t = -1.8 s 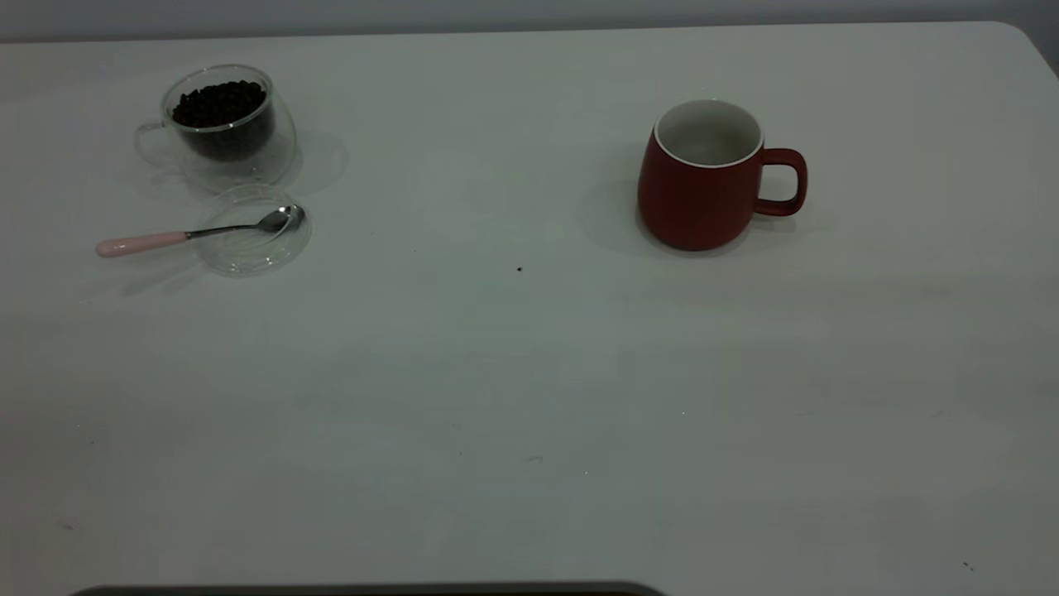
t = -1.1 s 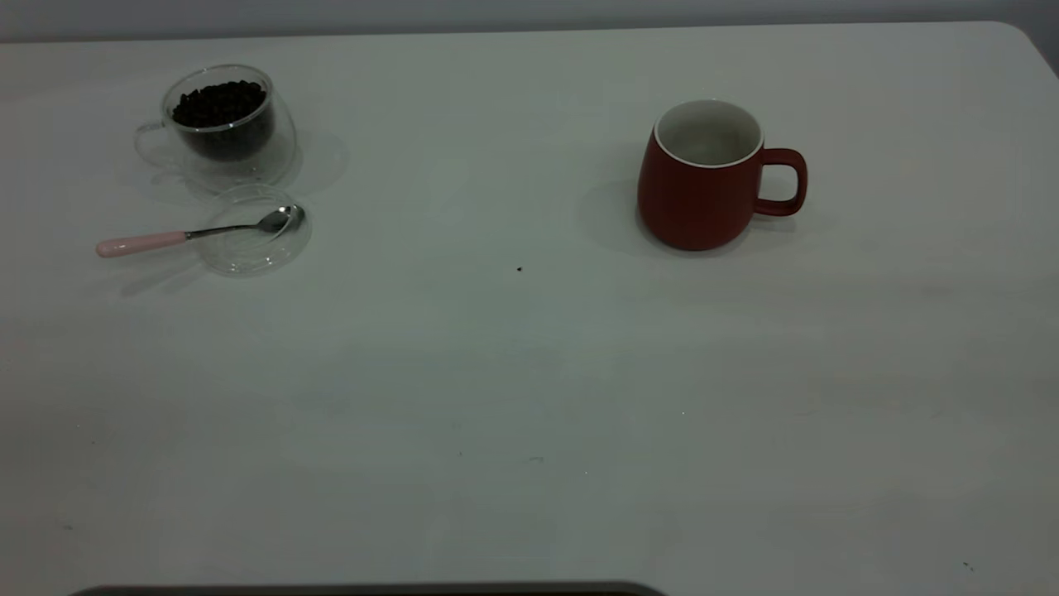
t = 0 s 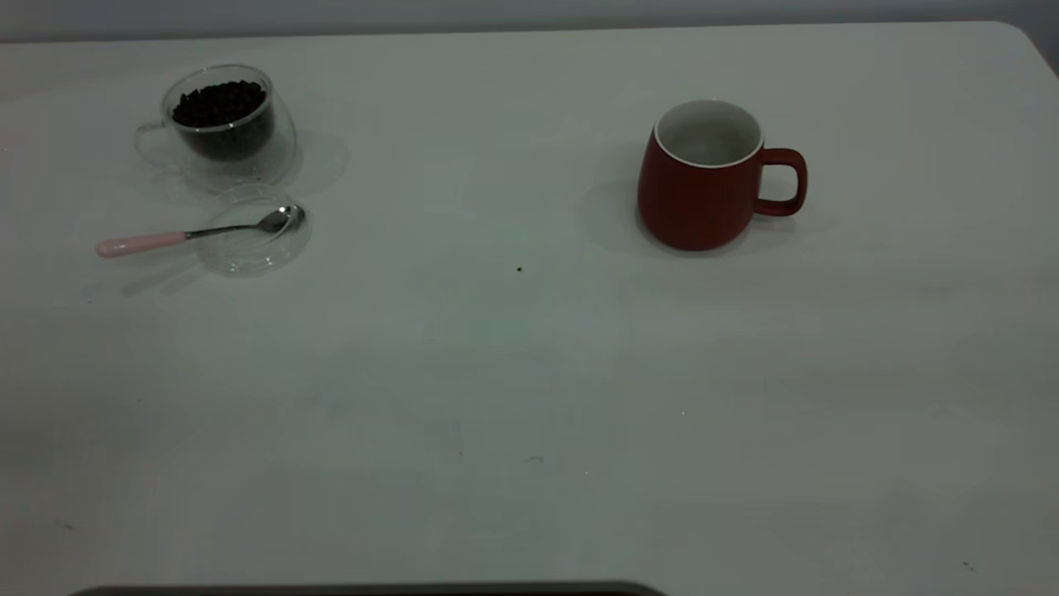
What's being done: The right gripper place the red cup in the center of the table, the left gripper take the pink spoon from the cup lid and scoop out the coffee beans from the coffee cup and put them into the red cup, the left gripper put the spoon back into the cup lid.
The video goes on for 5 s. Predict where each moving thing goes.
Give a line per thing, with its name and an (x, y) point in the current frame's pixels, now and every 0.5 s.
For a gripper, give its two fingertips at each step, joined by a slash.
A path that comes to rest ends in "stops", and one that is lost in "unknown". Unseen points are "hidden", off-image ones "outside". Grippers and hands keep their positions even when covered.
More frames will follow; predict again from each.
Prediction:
red cup: (710, 175) (710, 175) (710, 175) (710, 175) (691, 171) (570, 169) (519, 168) (490, 167) stops
robot's right gripper: outside outside (994, 22)/outside (848, 153)/(854, 99) (788, 186)/(798, 137) (607, 194)/(616, 144) (552, 178)/(564, 134) (796, 105)/(838, 91) outside outside outside

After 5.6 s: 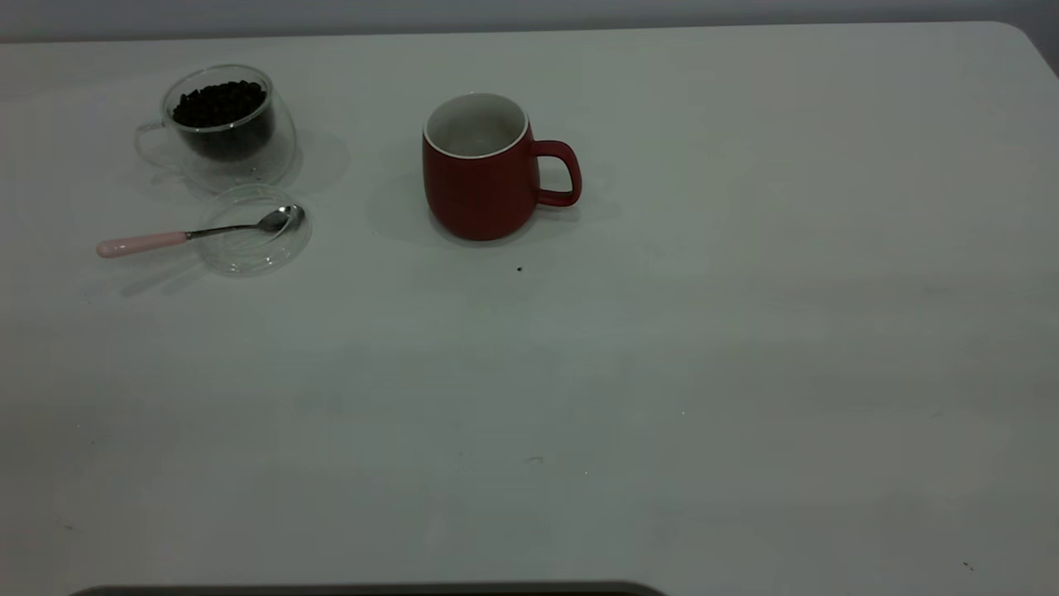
robot's left gripper: outside outside outside outside outside outside/(17, 206) (25, 260)/(52, 208) (74, 275)/(98, 224) (115, 266)/(136, 216) (121, 264)/(138, 221) (122, 262)/(132, 237)

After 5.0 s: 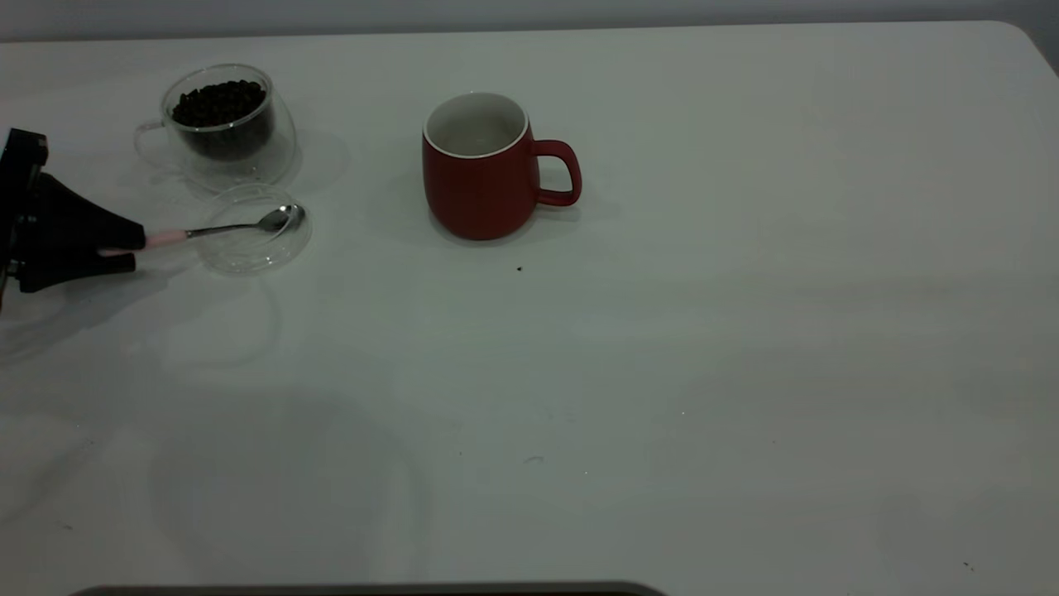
pink-handled spoon: (200, 232) (192, 214) (207, 215) (194, 175) (130, 111) (98, 79) (106, 91) (109, 94) (144, 97) (151, 108) (156, 111)
clear glass cup lid: (252, 230) (256, 230) (278, 230) stops
robot's left gripper: (123, 260)/(131, 239) (116, 229)/(121, 218) (121, 227)/(124, 216) (120, 186)/(120, 173) outside outside (15, 94)/(19, 84) (23, 99)/(26, 90) (67, 99)/(71, 90) (70, 113)/(75, 104) (76, 120)/(80, 110)

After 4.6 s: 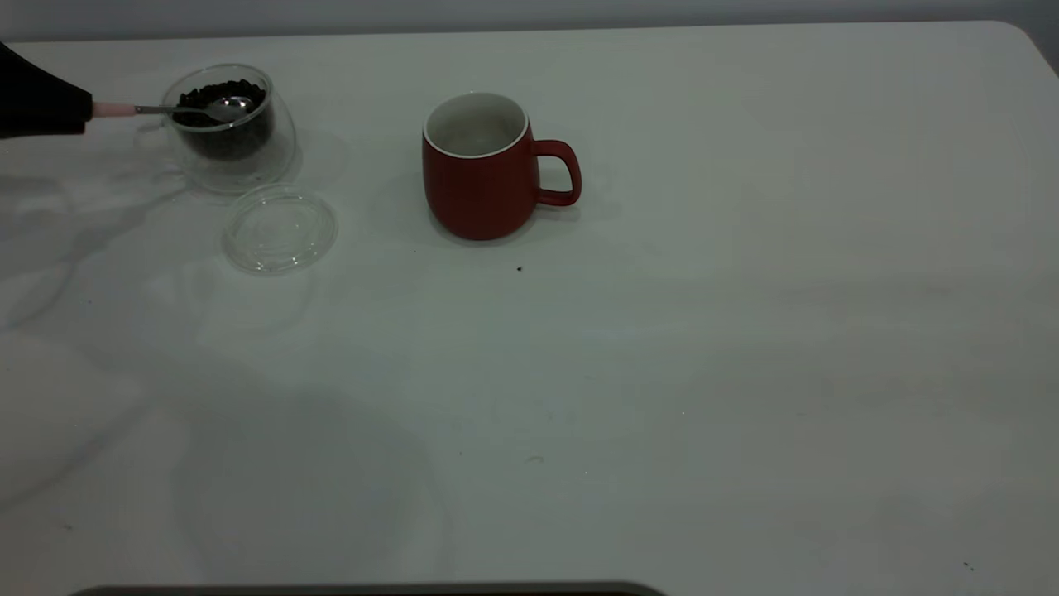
pink-handled spoon: (151, 109) (156, 112) (161, 118) (161, 113) (132, 103) (136, 79) (174, 62) (314, 62) (375, 73) (371, 79) (355, 94)
robot's left gripper: (73, 117)/(77, 108) (77, 121)/(81, 110) (85, 127)/(88, 114) (85, 120)/(88, 107) (46, 113)/(47, 99) (47, 88)/(46, 73) (83, 76)/(82, 61) (259, 75)/(260, 61) (302, 84)/(304, 73) (297, 91)/(300, 85) (298, 88)/(300, 85)

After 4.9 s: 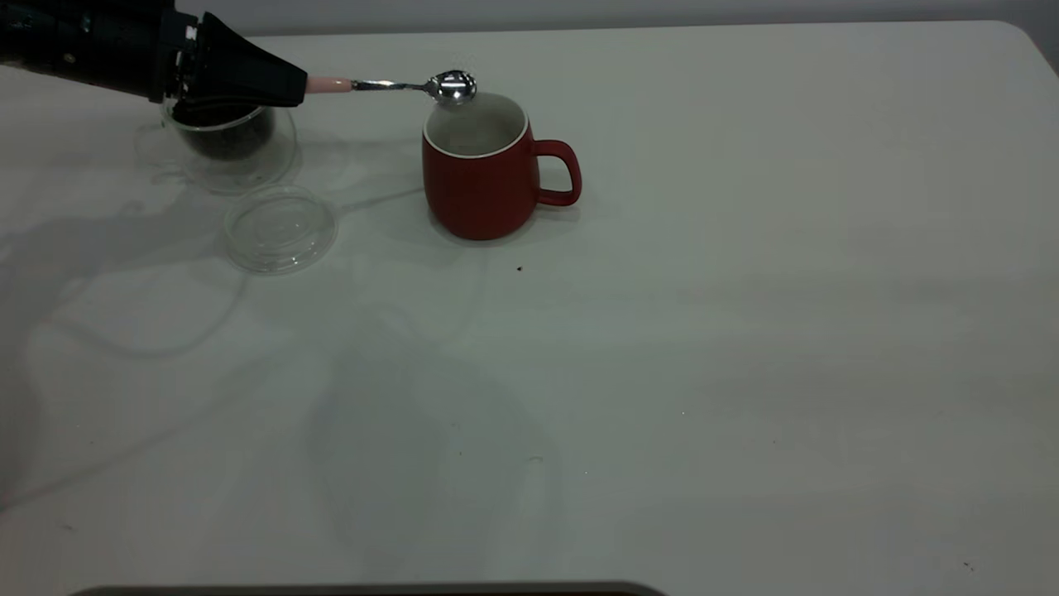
pink-handled spoon: (369, 84) (311, 125) (252, 165) (194, 205) (204, 214) (218, 220) (225, 224) stops
robot's left gripper: (297, 89)/(300, 86) (271, 88)/(272, 81) (99, 128)/(100, 118) (102, 217)/(103, 206) (135, 233)/(137, 223) (134, 236)/(139, 216) (108, 235)/(119, 192) outside outside outside outside

